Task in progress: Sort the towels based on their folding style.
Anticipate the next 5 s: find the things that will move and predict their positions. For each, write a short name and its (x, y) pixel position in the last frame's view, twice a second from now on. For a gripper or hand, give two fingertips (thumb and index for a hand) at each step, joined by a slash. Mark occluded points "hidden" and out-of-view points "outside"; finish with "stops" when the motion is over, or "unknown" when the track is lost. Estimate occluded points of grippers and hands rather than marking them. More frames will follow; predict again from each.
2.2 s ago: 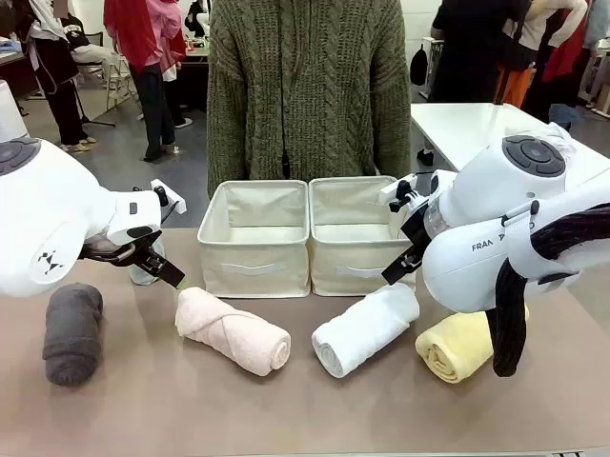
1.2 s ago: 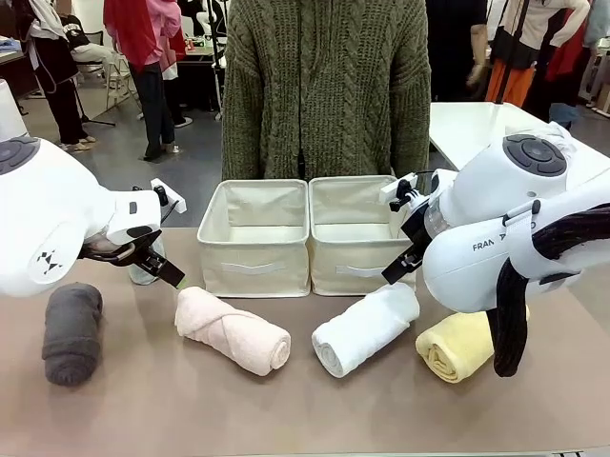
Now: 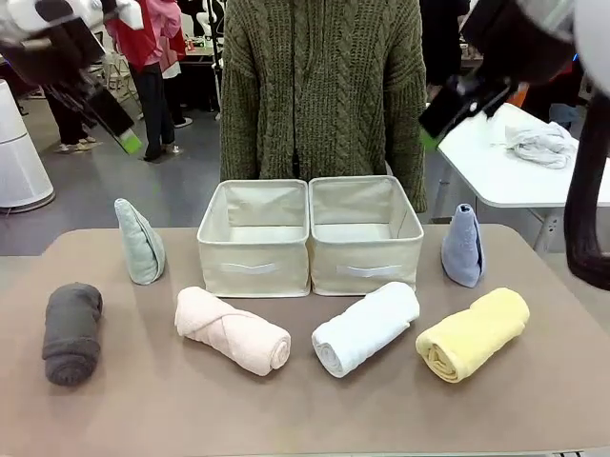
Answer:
hand on the right: outside outside outside outside outside outside outside outside outside (434, 109)/(457, 133) (407, 167)/(433, 197)
robot's left gripper: (137, 154)/(103, 131) (137, 159)/(104, 136) (93, 147)/(69, 135) outside outside outside outside stops
robot's right gripper: (481, 120)/(428, 149) (480, 127)/(428, 155) (535, 118)/(492, 123) (605, 128)/(600, 109) outside outside outside stops

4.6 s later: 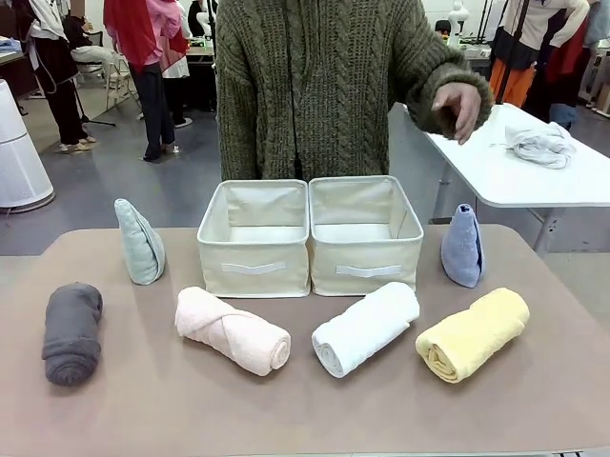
white rolled towel: (366, 328) (366, 328) (366, 328) (366, 328) (367, 307) (374, 213) (373, 149) (364, 162) (357, 189) (355, 203) (354, 217)
hand on the right: (434, 109)/(457, 133) (400, 182)/(427, 213) (366, 255)/(397, 294) (349, 302)/(378, 347) (357, 279)/(381, 327) (373, 181)/(383, 229) (378, 122)/(372, 159) (366, 139)/(356, 170) (355, 168)/(347, 198) (350, 185)/(345, 215) (345, 202)/(343, 232)
robot's left gripper: outside outside outside outside outside outside outside (64, 124)/(32, 110) (84, 179)/(39, 164) (86, 179)/(41, 164) (114, 217)/(62, 216)

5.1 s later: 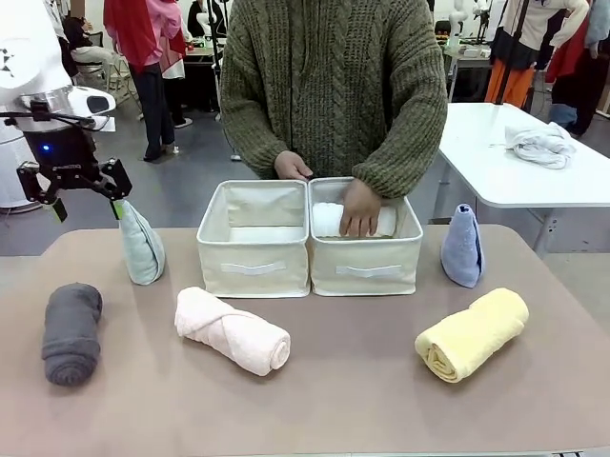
mint green triangular towel: (141, 244) (141, 244) (141, 244) (141, 244) (142, 244) (132, 240) (78, 217) (11, 188) (52, 192) hidden hidden
hand on the left: (312, 173)/(307, 182) outside outside outside outside outside (254, 188)/(248, 197) (239, 145)/(237, 153) (244, 120)/(231, 138) (241, 188)/(228, 213) (238, 255)/(225, 288)
hand on the right: (344, 206)/(343, 235) (364, 203)/(366, 227) (385, 200)/(390, 218) (405, 197)/(413, 209) outside outside outside (417, 217)/(422, 226) (416, 215)/(422, 226) (414, 213)/(420, 223) (412, 210)/(418, 221)
robot's left gripper: (120, 218)/(68, 220) (149, 208)/(100, 210) (154, 216)/(107, 217) (140, 228)/(127, 228) (140, 224)/(125, 224) (136, 224)/(128, 224) (50, 184)/(40, 183) outside (10, 151)/(2, 148) outside outside

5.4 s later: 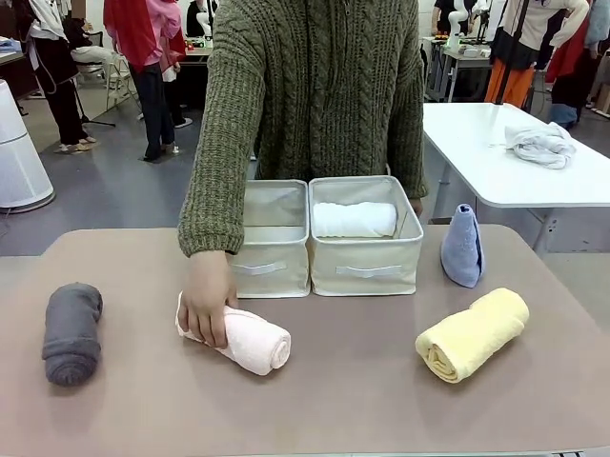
pink rolled towel: (233, 330) (257, 255) (295, 169) (367, 164) (364, 191) (362, 209) (360, 217) (358, 229) (357, 235) stops
mint green triangular towel: hidden hidden hidden (34, 171) (96, 151) (131, 139) (129, 138) (155, 141) (180, 145) (184, 149) (218, 165)
hand on the left: (235, 309)/(222, 348) (252, 228)/(246, 270) (279, 141)/(284, 185) (354, 147)/(370, 175) (363, 171)/(369, 196) (369, 186)/(367, 208) (352, 208)/(354, 223) (333, 233)/(345, 240) (336, 207)/(348, 216) (344, 145)/(349, 160) outside
hand on the right: (411, 208)/(417, 219) (413, 210)/(419, 221) (415, 209)/(422, 223) (419, 187)/(411, 198) (404, 180)/(407, 192) (394, 178)/(405, 188) (394, 182)/(405, 188) (396, 180)/(405, 189) (404, 188)/(410, 201) (414, 215)/(419, 225) outside
robot's left gripper: outside outside outside outside (87, 92)/(83, 89) (90, 91)/(86, 88) (89, 90)/(86, 88) (126, 95)/(127, 92) (126, 87)/(131, 84) (132, 94)/(137, 91) (188, 123)/(191, 121)

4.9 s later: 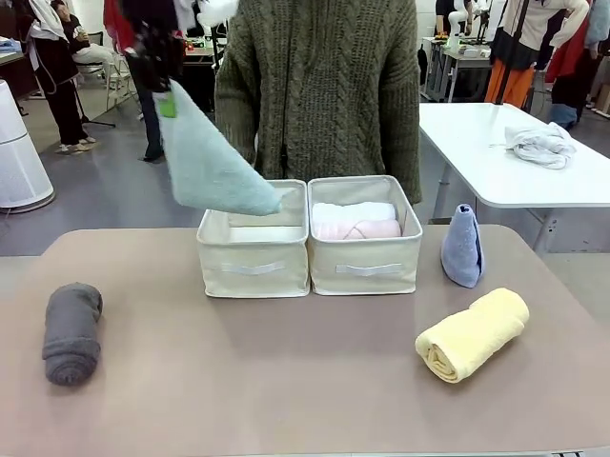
yellow rolled towel: (473, 334) (473, 334) (473, 334) (473, 334) (473, 334) (473, 334) (473, 334) (472, 334) (471, 333) (474, 314) (453, 231)
mint green triangular towel: (212, 160) (245, 188) (246, 208) (246, 230) (244, 240) (241, 237) (239, 235) stops
hand on the right: outside outside outside outside (409, 203)/(418, 217) (423, 221)/(445, 244) (437, 238)/(473, 270) (445, 262)/(488, 301) (445, 295)/(484, 336) (446, 293)/(484, 337) (433, 200)/(459, 248)
robot's left gripper: (172, 115)/(176, 113) (213, 149)/(215, 147) (216, 172)/(218, 170) (223, 205)/(225, 203) (221, 230)/(226, 224) (219, 229)/(230, 217) (215, 225)/(228, 211) (191, 177)/(208, 164) (41, 155)/(68, 136) (37, 200)/(58, 180) (34, 200)/(55, 180)

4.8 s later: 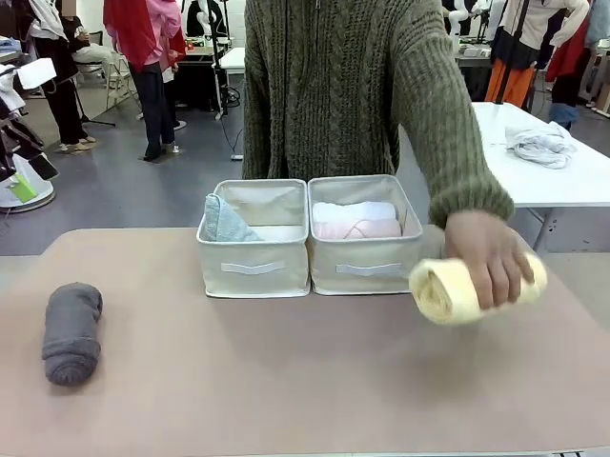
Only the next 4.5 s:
yellow rolled towel: (478, 288) (416, 146) (386, 176) (363, 207) (363, 227) (363, 236) (362, 244) (362, 249) stops
hand on the left: outside outside outside (319, 163)/(318, 178) (318, 167)/(318, 180) (319, 167)/(318, 181) (319, 167)/(318, 182) (312, 169)/(311, 183) (282, 175)/(279, 184) outside
hand on the right: (447, 259)/(486, 308) (413, 112)/(418, 160) (383, 147)/(379, 188) (357, 183)/(348, 217) (350, 210)/(347, 240) (344, 218)/(346, 243) (338, 226)/(345, 247) (341, 216)/(350, 233) (373, 160)/(376, 174) (399, 188)/(406, 198)
robot's left gripper: (34, 200)/(55, 180) (2, 175)/(36, 159) outside outside outside stops
robot's right gripper: outside outside outside outside outside outside outside (590, 114)/(555, 117) (598, 112)/(562, 116) (562, 126)/(518, 134)

